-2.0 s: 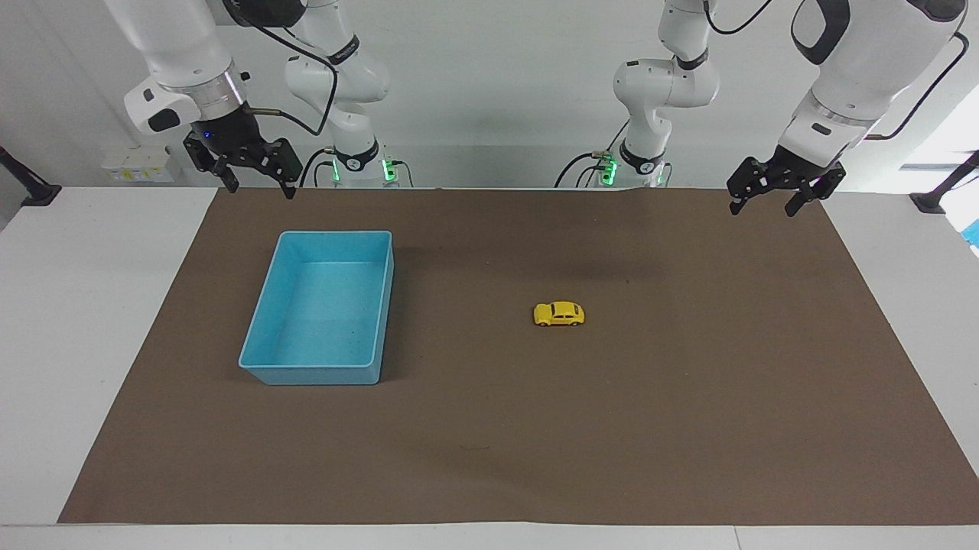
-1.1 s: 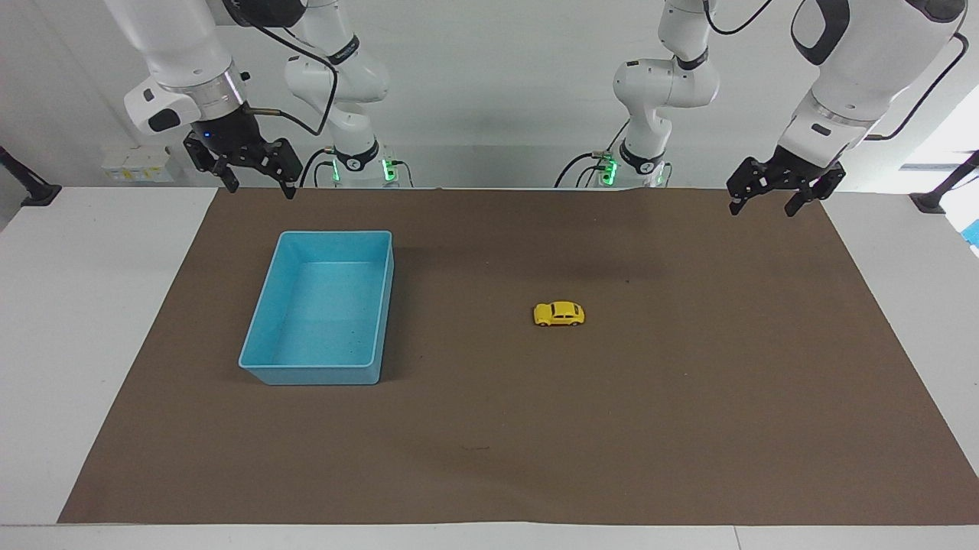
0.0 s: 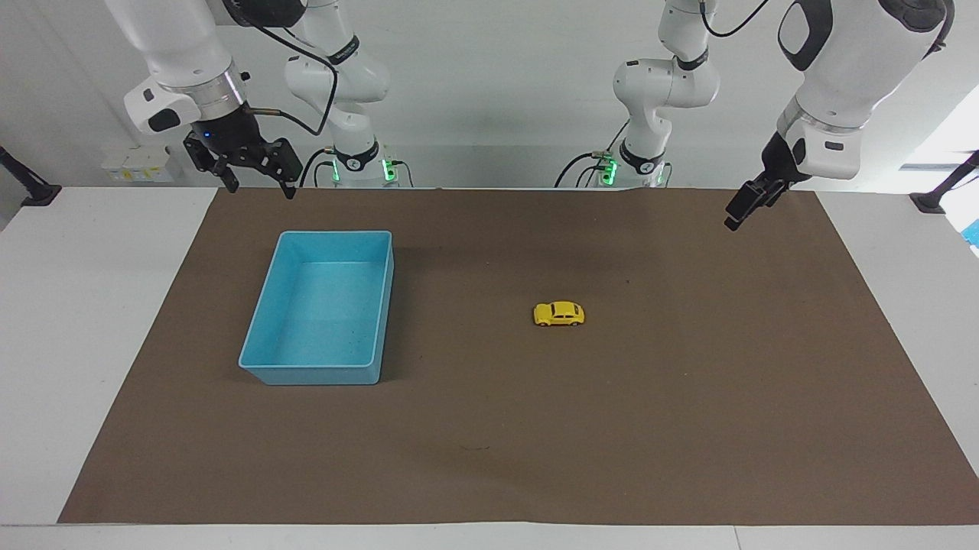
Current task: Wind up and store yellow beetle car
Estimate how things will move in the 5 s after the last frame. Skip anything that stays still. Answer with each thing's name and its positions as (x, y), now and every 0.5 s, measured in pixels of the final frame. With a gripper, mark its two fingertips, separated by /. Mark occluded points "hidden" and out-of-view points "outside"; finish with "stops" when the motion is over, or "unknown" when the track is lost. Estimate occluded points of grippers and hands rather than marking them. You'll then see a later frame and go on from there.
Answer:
yellow toy beetle car: (558, 313) (558, 313) (558, 313) (558, 313) (558, 313) (558, 313) (558, 313) (558, 316) (575, 315) (619, 316) (624, 318)
robot's left gripper: (733, 226)/(766, 203) (720, 235)/(733, 200) (702, 251)/(690, 211) (666, 272)/(643, 235) (590, 302)/(576, 267) (576, 319)/(563, 285) (572, 333)/(559, 299) (564, 327)/(558, 310) (578, 326)/(573, 309) (629, 328)/(623, 311) (643, 334)/(634, 309)

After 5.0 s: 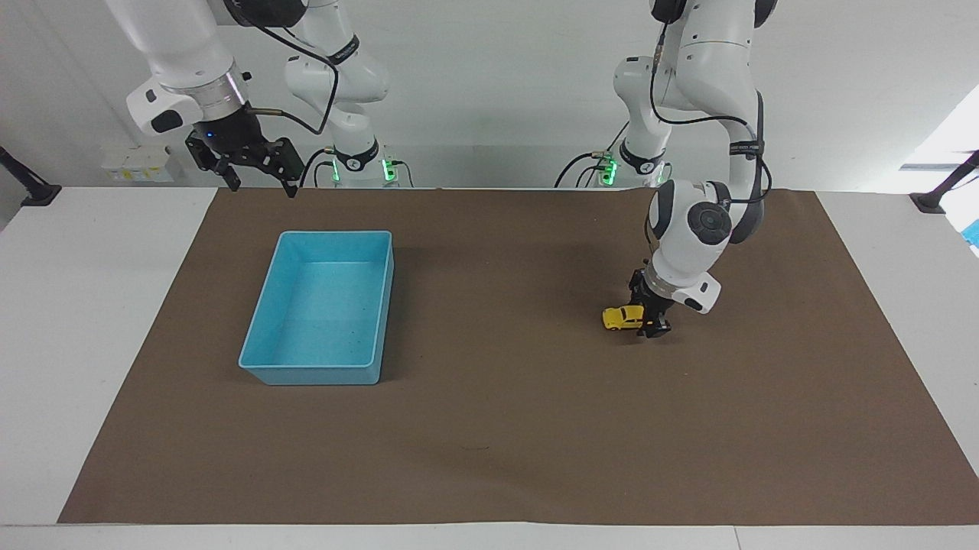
yellow toy beetle car: (627, 318) (545, 323) (420, 336) (410, 335) stops
robot's left gripper: (642, 333)/(633, 310) (657, 331)/(643, 294) (682, 336)/(662, 298) (711, 322)/(696, 285) (709, 306)/(717, 275) (711, 291)/(740, 271) (725, 263)/(768, 256) (736, 228)/(784, 226) (744, 201)/(795, 201) stops
robot's right gripper: (238, 187)/(291, 193) (238, 187)/(291, 193) (238, 187)/(291, 193) (244, 188)/(297, 194) (259, 211)/(312, 215) (293, 246)/(345, 250) (339, 250)/(378, 272) (378, 251)/(399, 286) (399, 269)/(403, 309) (410, 296)/(406, 334) (412, 308)/(408, 344)

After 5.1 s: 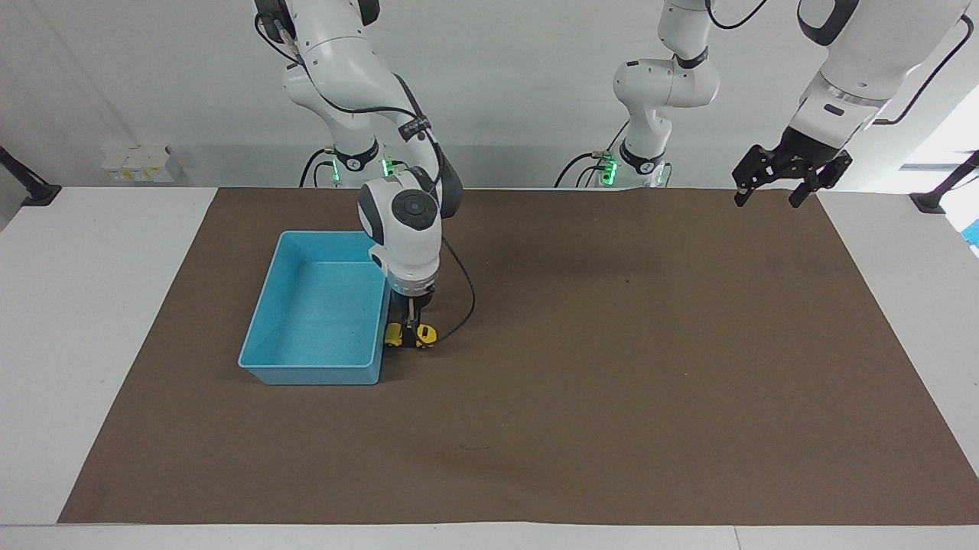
yellow toy beetle car: (410, 335) (410, 331) (415, 322) (411, 308) (394, 290) (332, 286) (310, 289) (315, 293) (328, 299) (334, 303) (338, 299)
robot's right gripper: (412, 309)/(409, 344) (410, 322)/(408, 342) (415, 315)/(414, 333) (411, 300)/(413, 318) (388, 282)/(398, 298) (330, 275)/(347, 287) (303, 282)/(325, 287) (308, 288)/(330, 290) (321, 297)/(341, 297) (327, 302)/(346, 302) (315, 299)/(355, 299)

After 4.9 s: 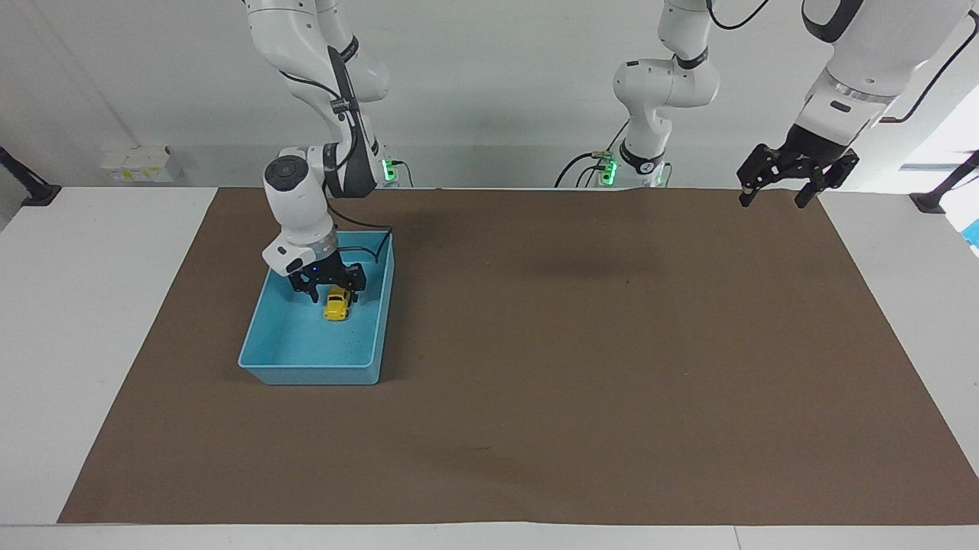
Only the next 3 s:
robot's right gripper: (317, 300)/(354, 300) (301, 291)/(344, 291) (262, 273)/(310, 276) (233, 234)/(285, 240) (220, 206)/(272, 215) (207, 197)/(260, 207) (210, 196)/(263, 205)

